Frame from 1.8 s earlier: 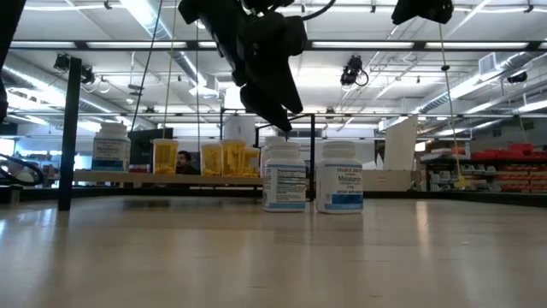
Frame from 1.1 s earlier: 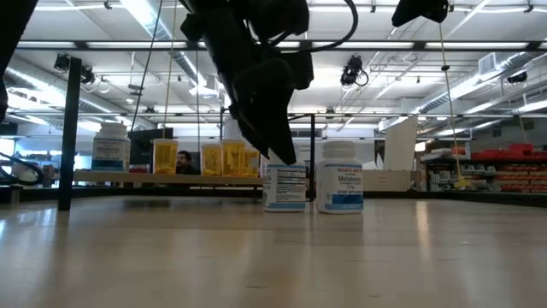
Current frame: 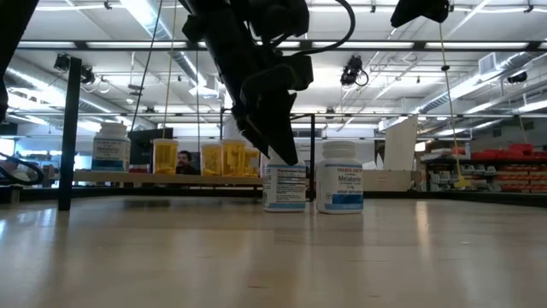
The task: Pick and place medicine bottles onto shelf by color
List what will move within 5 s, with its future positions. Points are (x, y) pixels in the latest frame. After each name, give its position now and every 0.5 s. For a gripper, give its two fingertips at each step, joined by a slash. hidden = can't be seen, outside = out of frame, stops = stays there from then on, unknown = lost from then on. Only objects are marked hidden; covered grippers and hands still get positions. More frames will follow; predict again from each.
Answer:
white medicine bottle with blue label: (285, 177) (285, 177) (282, 177) (273, 169) (275, 171) (278, 177) (278, 177) (278, 177) (278, 177) (247, 153) (208, 123)
robot's left gripper: (283, 167)/(294, 164) (284, 167)/(294, 164) (282, 168)/(291, 164) (263, 155)/(272, 150) (265, 152)/(271, 147) (272, 159)/(281, 154) (284, 153)/(300, 144) (281, 162)/(295, 157) (283, 161)/(292, 158) (252, 155)/(257, 152) (220, 112)/(217, 106)

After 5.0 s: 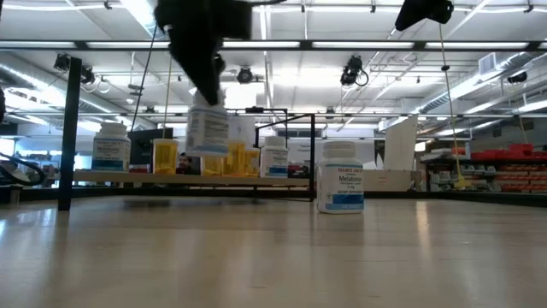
white medicine bottle with blue label: (208, 123) (174, 117) (178, 129) (182, 142) (184, 149) stops
robot's left gripper: (220, 112)/(217, 106) (183, 107)/(182, 101) (193, 136)/(194, 133) (193, 138)/(194, 136) (192, 136)/(194, 132) (206, 107)/(210, 101) (267, 59)/(275, 41) (327, 80)/(342, 58) (340, 126)/(362, 105) (331, 156)/(353, 145) (334, 157)/(354, 148)
robot's right gripper: (397, 26)/(397, 29) (396, 27)/(397, 30) (395, 27)/(396, 30) (395, 27)/(396, 30) (395, 27)/(396, 30) (395, 27)/(396, 30) (397, 26)/(398, 28) (421, 13)/(422, 17) (442, 9)/(442, 13) stops

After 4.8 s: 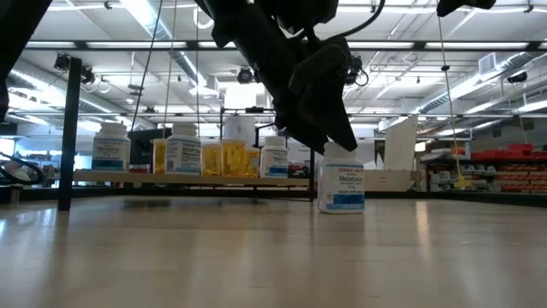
white melatonin bottle with blue label: (340, 178) (340, 178) (340, 178) (340, 178) (340, 178) (338, 177) (297, 157) (244, 118) (181, 120) (151, 127) (141, 136)
robot's left gripper: (334, 157)/(354, 149) (335, 155)/(356, 148) (336, 153)/(355, 149) (335, 164)/(352, 163) (342, 161)/(359, 158) (343, 161)/(356, 159) (305, 144)/(316, 138) (258, 108)/(259, 99) (195, 106)/(192, 97) (174, 121)/(164, 117) (162, 134)/(151, 130)
robot's right gripper: (440, 11)/(440, 15) (440, 11)/(440, 15) (440, 11)/(440, 15) (440, 11)/(440, 15) (440, 11)/(440, 15) (440, 11)/(440, 15) (438, 12)/(438, 15) (435, 14)/(436, 17) (432, 15)/(432, 17) stops

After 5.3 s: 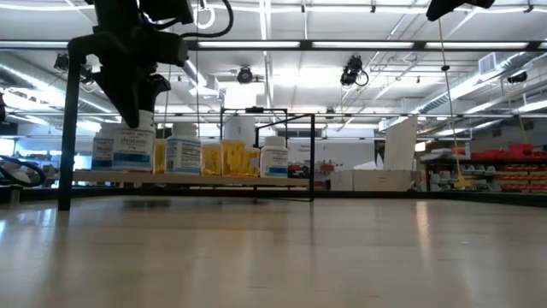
white melatonin bottle with blue label: (134, 141) (122, 143) (116, 143) (114, 143) stops
robot's left gripper: (148, 132)/(136, 128) (136, 134)/(123, 131) (131, 133)/(124, 129) (125, 133)/(118, 130) (123, 133)/(118, 131) (123, 133)/(118, 131) (139, 119)/(134, 113) (137, 119)/(133, 113) (160, 83)/(160, 69) outside outside

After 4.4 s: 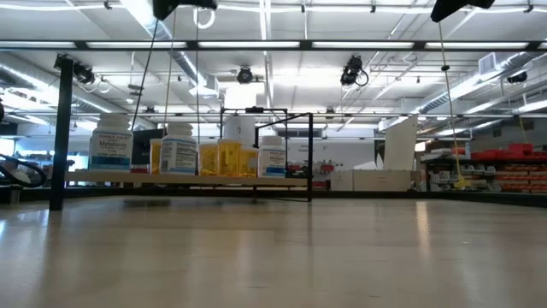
robot's left gripper: (217, 12)/outside outside outside outside (129, 1)/outside (137, 27)/(135, 24) stops
robot's right gripper: (433, 17)/(433, 20) (436, 18)/(437, 21) (437, 18)/(439, 21) (438, 18)/(441, 21) (443, 17)/(444, 20) (418, 12)/(419, 15) (376, 17)/(376, 22) (438, 10)/(437, 14) (431, 23)/(431, 24) (426, 40)/(425, 41) (427, 74)/(426, 74)

